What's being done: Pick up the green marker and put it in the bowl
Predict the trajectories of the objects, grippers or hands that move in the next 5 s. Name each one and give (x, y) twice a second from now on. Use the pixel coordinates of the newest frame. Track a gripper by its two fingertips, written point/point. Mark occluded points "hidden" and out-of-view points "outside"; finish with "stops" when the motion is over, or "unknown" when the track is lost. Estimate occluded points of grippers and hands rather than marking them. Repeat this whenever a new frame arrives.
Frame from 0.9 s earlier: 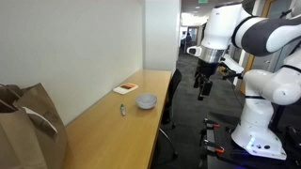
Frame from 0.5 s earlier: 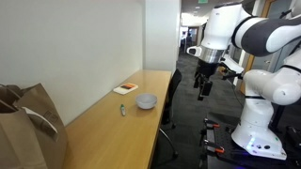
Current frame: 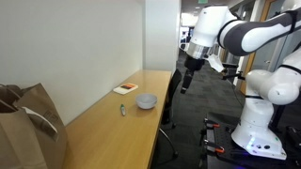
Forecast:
green marker: (123, 110) (123, 110) (123, 110) (123, 110) (123, 110) (124, 110) (123, 102) (130, 95) (145, 91) (151, 90) (148, 98)
gripper: (184, 84)/(183, 93) (160, 86)/(150, 89) (141, 96)/(128, 99) (131, 106)/(118, 108) (129, 109)/(119, 110) (127, 113)/(123, 114) (123, 108)/(120, 108) (131, 100)/(127, 100) (149, 96)/(146, 96) (152, 94)/(149, 94) (150, 95)/(147, 96)

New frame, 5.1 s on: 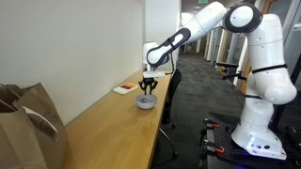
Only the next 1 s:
gripper: (150, 94)/(146, 95) (151, 90)/(140, 91) (156, 79)/(144, 81)

